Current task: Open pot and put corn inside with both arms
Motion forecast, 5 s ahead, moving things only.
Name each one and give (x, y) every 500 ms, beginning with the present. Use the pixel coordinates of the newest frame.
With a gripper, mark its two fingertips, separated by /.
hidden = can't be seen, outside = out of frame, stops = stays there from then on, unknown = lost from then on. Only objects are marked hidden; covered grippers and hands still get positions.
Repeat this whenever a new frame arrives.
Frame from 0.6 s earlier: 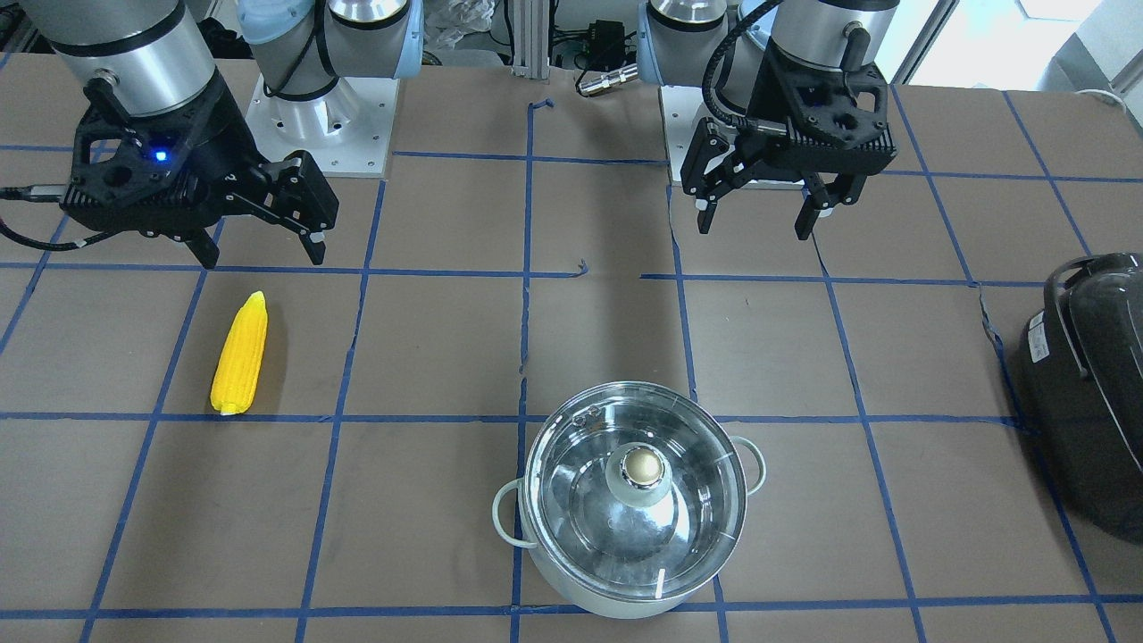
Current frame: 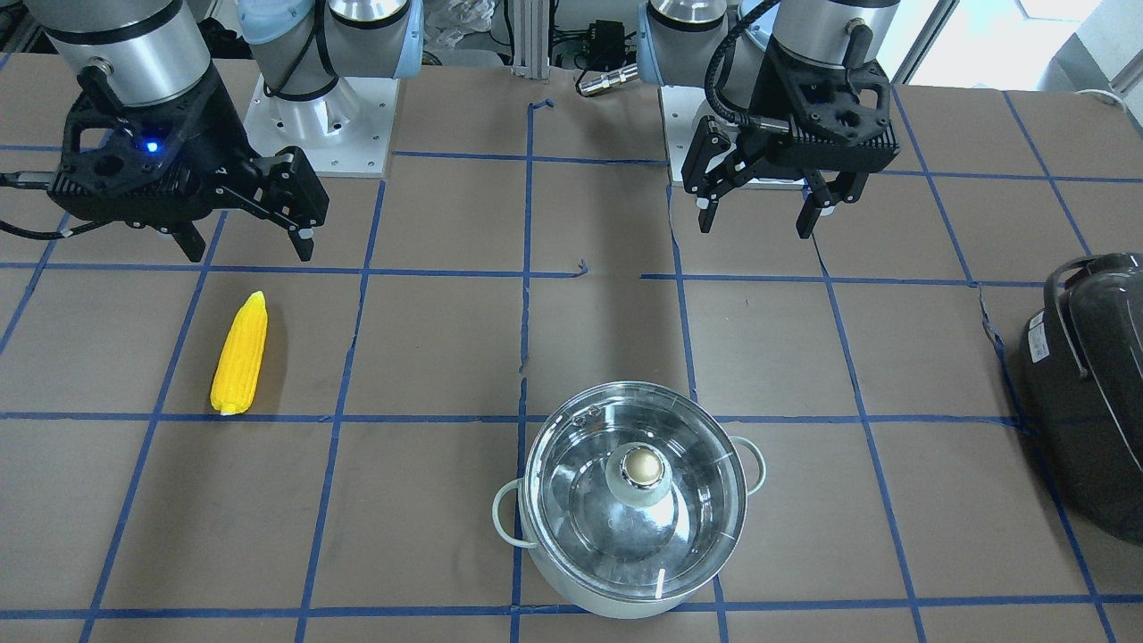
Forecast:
yellow corn cob: (239, 354) (239, 354) (239, 354) (239, 354) (239, 354) (239, 354) (239, 354) (243, 356) (261, 364) (279, 373) (329, 378)
glass pot lid with knob: (636, 488) (636, 488) (636, 488) (636, 488) (636, 488) (636, 488) (636, 488) (642, 489) (668, 496) (693, 503) (758, 502)
robot's left gripper: (795, 235)/(705, 229) (795, 235)/(706, 229) (796, 235)/(706, 229) (796, 234)/(706, 229) (814, 275)/(726, 273) (803, 404)/(713, 406) (702, 445)/(617, 452) (678, 455)/(597, 460) (656, 461)/(611, 464) (671, 469)/(626, 471) (787, 479)/(741, 481)
robot's right gripper: (306, 255)/(206, 256) (307, 262)/(209, 262) (269, 278)/(177, 273) (235, 297)/(154, 285) (230, 340)/(159, 325) (268, 371)/(203, 359) (275, 377)/(211, 371) (272, 374)/(214, 371) (253, 385)/(224, 383) (256, 400)/(229, 400) (346, 405)/(316, 405)

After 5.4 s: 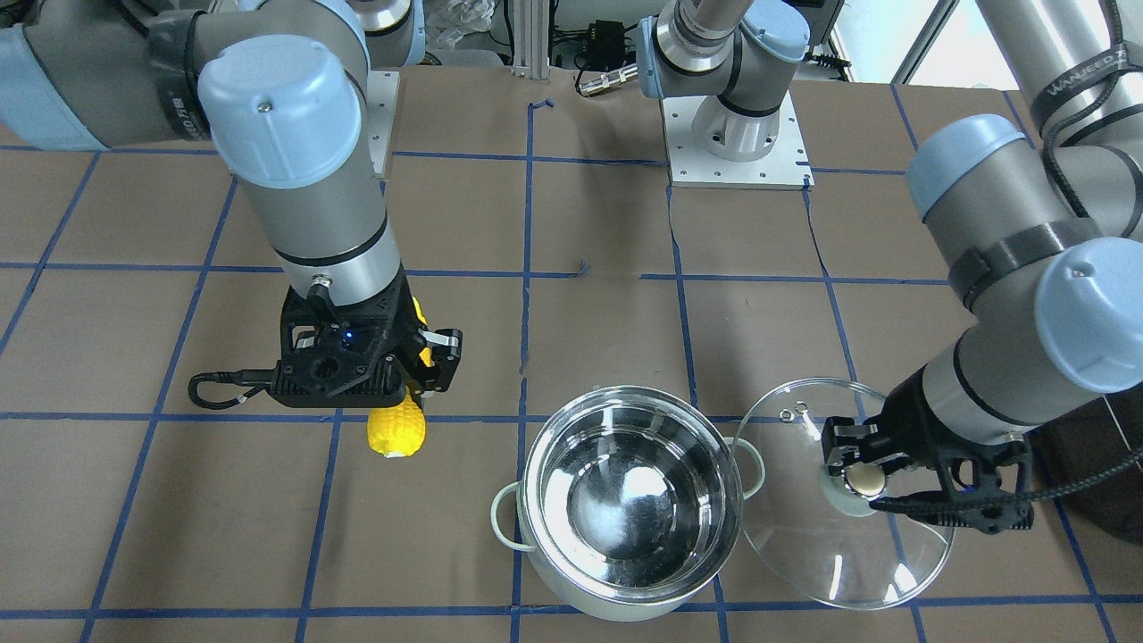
yellow corn cob: (402, 377) (520, 432) (611, 450) (620, 458) (618, 484) (614, 507) stops
glass pot lid with knob: (847, 493) (880, 464) (886, 453) (876, 442) stops
robot's left gripper: (869, 471)/(825, 469) (914, 447)/(875, 440) (909, 436)/(873, 429) (894, 423)/(860, 416) (914, 423)/(854, 411) (938, 419)/(867, 403) (922, 369)/(839, 349) (843, 284)/(752, 277) (818, 233)/(724, 225) stops
robot's right gripper: (416, 407)/(383, 407) (561, 467)/(529, 462) (630, 472)/(599, 468) (654, 482)/(605, 478) (677, 479)/(592, 478) (611, 444)/(522, 446) (432, 343)/(343, 346) (398, 259)/(315, 261) (374, 248)/(285, 251) (345, 240)/(250, 244) (306, 228)/(208, 230)

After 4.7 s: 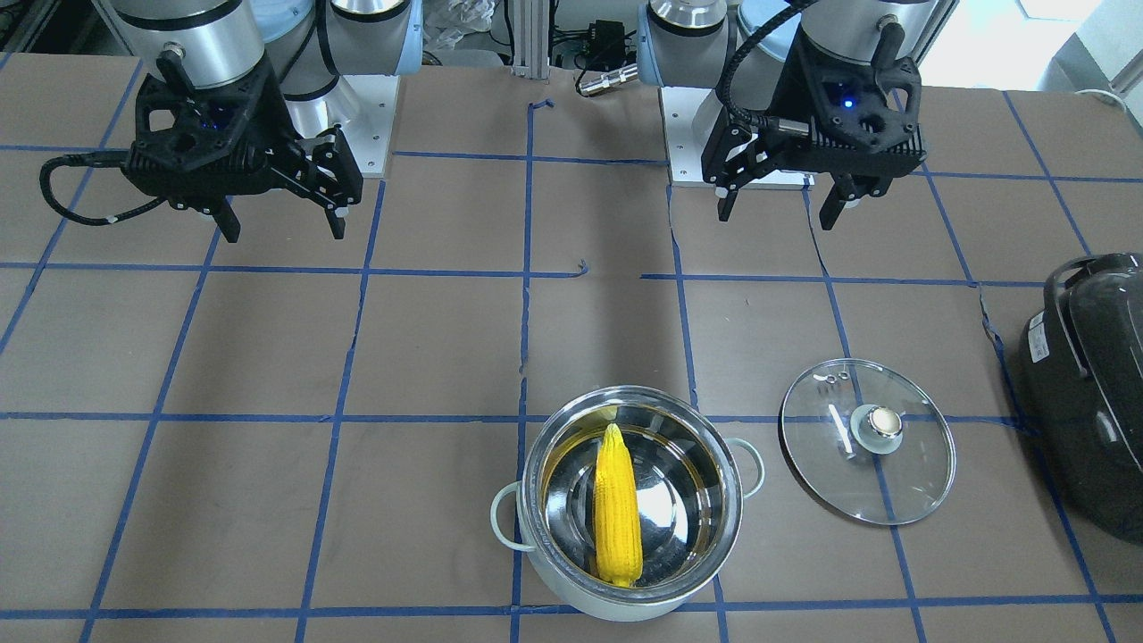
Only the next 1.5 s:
robot's right gripper: (336, 234)/(240, 237) (300, 224)/(202, 226) stops

